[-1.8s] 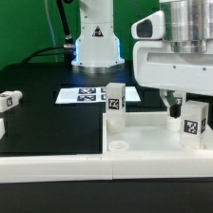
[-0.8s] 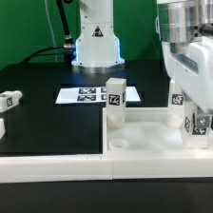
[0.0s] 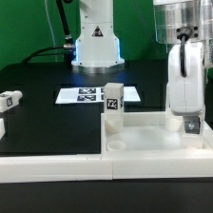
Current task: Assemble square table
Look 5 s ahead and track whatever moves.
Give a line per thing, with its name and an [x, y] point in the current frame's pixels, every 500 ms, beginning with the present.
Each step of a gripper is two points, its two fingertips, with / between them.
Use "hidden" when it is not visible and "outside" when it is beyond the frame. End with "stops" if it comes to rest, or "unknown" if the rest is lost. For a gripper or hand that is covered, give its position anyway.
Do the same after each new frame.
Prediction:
gripper: [196, 114]/[194, 128] [178, 81]/[179, 91] [181, 86]/[183, 97] [126, 67]/[130, 71] [113, 67]/[128, 69] [63, 76]/[91, 76] [24, 76]/[54, 74] [7, 80]/[36, 79] outside/[22, 82] outside/[13, 89] outside/[12, 90]

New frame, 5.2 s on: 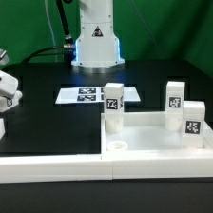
white tagged table leg: [8, 101] [9, 101] [10, 102] [10, 102] [11, 83] [9, 71] [10, 63] [29, 49] [71, 50] [110, 57] [150, 63]
gripper: outside/[10, 95] outside/[17, 100] [2, 99]/[11, 100] [2, 99]/[11, 100] [2, 85]/[13, 85] outside/[11, 65] [6, 52]/[20, 51] [1, 46]/[16, 45] [85, 34]/[103, 32] [116, 37]/[136, 34] [143, 54]/[164, 52]

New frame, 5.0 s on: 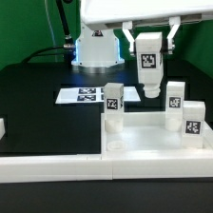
white tagged table leg: [150, 63] [158, 77] [157, 84] [125, 82] [123, 93] [92, 76] [78, 84] [115, 91] [88, 92] [99, 96] [115, 111]
gripper: [143, 54]/[164, 52] [149, 70]/[170, 70] [147, 75]/[168, 75] [114, 70]/[136, 72] [119, 88]/[139, 89] [79, 53]/[100, 55] [70, 75]/[90, 76] [104, 82]/[123, 83] [78, 82]/[97, 82] [98, 89]/[117, 88] [104, 102]/[123, 101]

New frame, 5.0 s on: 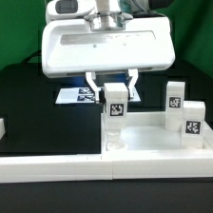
white tagged table leg: [115, 111] [121, 116] [120, 120] [119, 123] [118, 123] [118, 123] [118, 123] [118, 123] [116, 122] [114, 122] [114, 122]
gripper: [104, 102]/[123, 101] [110, 107]/[129, 105] [108, 115]/[127, 113] [108, 117]/[127, 115] [96, 118]/[138, 115] [96, 118]/[138, 115] [103, 114]/[145, 108] [107, 114]/[149, 105] [97, 113]/[140, 104] [94, 116]/[130, 110] [106, 114]/[124, 113]

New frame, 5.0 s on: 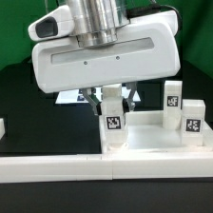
white tagged table leg: [114, 122] [116, 123] [118, 124] [119, 124] stops
gripper: [106, 114]/[124, 113] [113, 113]/[121, 116] [120, 113]/[122, 118] [110, 113]/[137, 119] [98, 118]/[140, 115] [110, 122]/[138, 119] [110, 119]/[127, 121] [121, 122]/[128, 126] [114, 119]/[136, 127] [106, 119]/[145, 119] [102, 124]/[145, 118]

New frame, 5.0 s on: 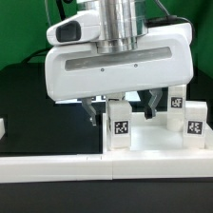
gripper: [102, 124]/[145, 118] [111, 122]/[131, 121] [112, 121]/[126, 123] [118, 120]/[123, 125] [109, 118]/[131, 125] [103, 120]/[140, 121] [96, 124]/[140, 119] [107, 122]/[127, 121] [107, 120]/[117, 123] [109, 119]/[113, 124] [119, 118]/[114, 124]

